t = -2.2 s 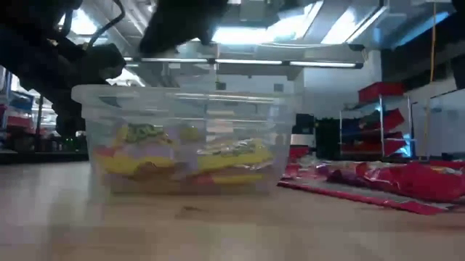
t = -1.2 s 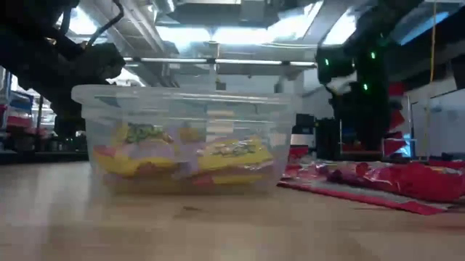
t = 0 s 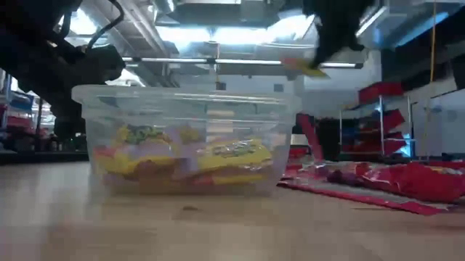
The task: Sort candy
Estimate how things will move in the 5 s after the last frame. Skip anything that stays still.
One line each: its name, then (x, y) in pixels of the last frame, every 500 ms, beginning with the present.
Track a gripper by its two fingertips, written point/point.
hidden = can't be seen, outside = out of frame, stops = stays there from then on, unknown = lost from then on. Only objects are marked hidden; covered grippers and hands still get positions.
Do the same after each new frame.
clear plastic container: (187, 139) (187, 139) (187, 139) (187, 139) (187, 139) (153, 135) stops
yellow candy packet: (305, 68) (272, 92) (239, 116) (224, 133) (229, 141) (182, 139) stops
red candy packet: (310, 138) (312, 147) (313, 157) (314, 162) (314, 162) (314, 162) (314, 162) (314, 162) (314, 162) (300, 125) (292, 91)
robot's right gripper: (311, 65)/(311, 65) (232, 65)/(232, 65) (224, 108)/(224, 108) (230, 107)/(221, 105) (204, 98)/(200, 99) (199, 105)/(199, 105) (292, 95)/(291, 94) (305, 156)/(311, 152) (309, 168)/(311, 167) (288, 104)/(288, 104) (270, 76)/(270, 76)

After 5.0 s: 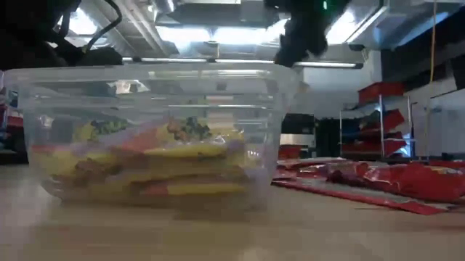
yellow candy packet: hidden hidden hidden hidden hidden hidden hidden hidden (292, 117) (220, 16) (228, 101)
red candy packet: (292, 91) (299, 154) (314, 161) stops
robot's right gripper: (270, 76)/(270, 76) (277, 123)/(278, 121) (284, 136)/(286, 133) (314, 164)/(320, 162) (313, 172)/(316, 171) (311, 139)/(311, 139) (306, 159)/(313, 159) (305, 170)/(306, 170) (292, 109)/(292, 109) (222, 4)/(222, 4) (235, 96)/(237, 102)

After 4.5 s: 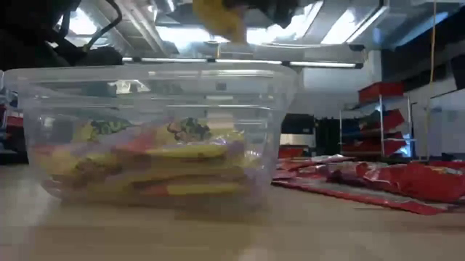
yellow candy packet: (220, 16) (228, 101) (231, 135) stops
robot's right gripper: (222, 4)/(222, 4) (235, 96)/(237, 102) (215, 60)/(220, 75) (192, 97)/(196, 104) (201, 21)/(202, 24) (236, 137)/(232, 130) (241, 169)/(239, 163) (245, 161)/(245, 161) (257, 122)/(257, 122) (246, 123)/(246, 123) (214, 149)/(219, 147)

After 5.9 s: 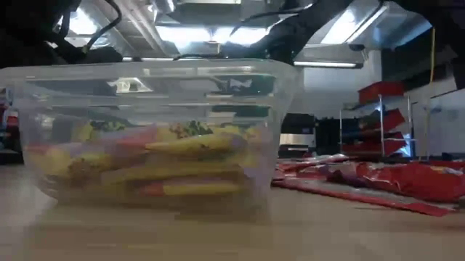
robot's right gripper: (239, 174)/(239, 174) (243, 163)/(243, 163) (238, 163)/(235, 160) (225, 166)/(229, 164) (227, 179)/(227, 178) (237, 153)/(237, 153) (228, 142)/(228, 142) (218, 168)/(226, 163) (225, 178)/(226, 177) (237, 162)/(237, 162) (238, 142)/(238, 142)

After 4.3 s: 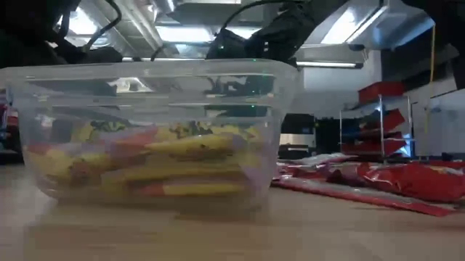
clear plastic container: (150, 133) (150, 133) (150, 133) (150, 133) (150, 133) (146, 132) (195, 128) (207, 127) stops
yellow candy packet: (183, 138) (183, 138) (183, 138) (183, 138) (183, 138) (178, 137) (213, 135) (222, 135) stops
robot's left gripper: (137, 143)/(137, 143) (137, 143)/(137, 143) (137, 143)/(137, 143) (173, 133)/(173, 133) (179, 174)/(179, 174) (187, 178)/(187, 178) (203, 131)/(203, 131) (198, 100)/(198, 100) (197, 88)/(197, 88) (203, 0)/(203, 0) (178, 15)/(178, 15)
robot's right gripper: (229, 170)/(229, 170) (239, 151)/(239, 151) (239, 144)/(239, 143) (239, 167)/(235, 158) (220, 168)/(218, 158) (208, 178)/(209, 169) (210, 178)/(210, 178) (232, 161)/(232, 161) (251, 134)/(251, 134) (276, 82)/(276, 82) (282, 76)/(282, 76)

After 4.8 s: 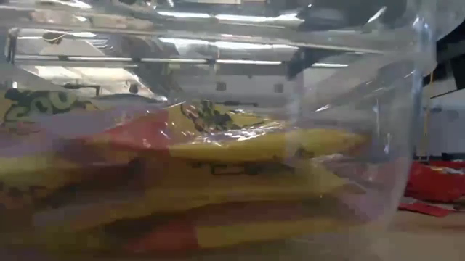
robot's left gripper: outside (190, 84)/(190, 84) (210, 151)/(210, 151) (211, 172)/(211, 172) (215, 175)/(215, 175) (215, 153)/(215, 153) (213, 138)/(212, 138) (219, 132)/(205, 149) (218, 123)/(213, 144) (211, 133)/(210, 145) (203, 147)/(203, 150)
robot's right gripper: (289, 67)/(289, 67) (273, 115)/(275, 120) (263, 140)/(272, 153) (256, 153)/(267, 165) (253, 158)/(259, 164) (251, 153)/(251, 153) (250, 136)/(250, 136) (247, 128)/(247, 128) (243, 120)/(243, 120) (245, 118)/(245, 118) (255, 95)/(253, 110)

